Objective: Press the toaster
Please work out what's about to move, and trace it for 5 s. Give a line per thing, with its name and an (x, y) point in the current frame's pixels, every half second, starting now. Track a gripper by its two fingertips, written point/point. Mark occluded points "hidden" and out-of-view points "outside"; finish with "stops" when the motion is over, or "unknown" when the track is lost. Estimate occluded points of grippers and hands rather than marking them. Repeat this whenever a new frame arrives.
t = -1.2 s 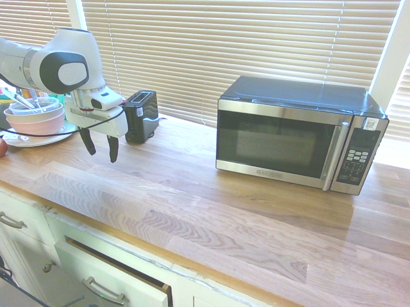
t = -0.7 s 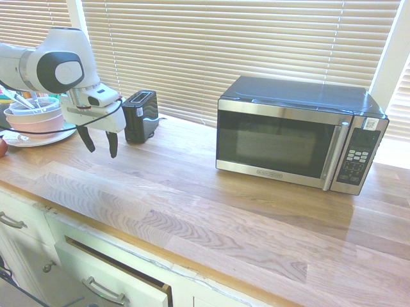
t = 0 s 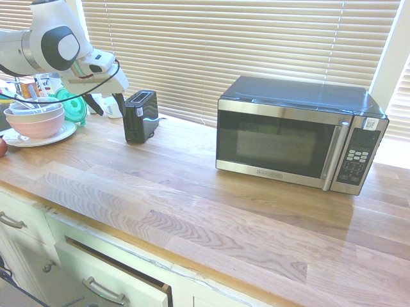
gripper: (124, 113)/(103, 113) (124, 100)/(105, 101) (127, 96)/(109, 95) (135, 96)/(117, 95) (135, 95)/(119, 94) (132, 94)/(123, 94) (125, 92)/(123, 92) (128, 98)/(128, 98) (130, 104)/(130, 104) (132, 110)/(132, 110) (131, 116)/(131, 116)

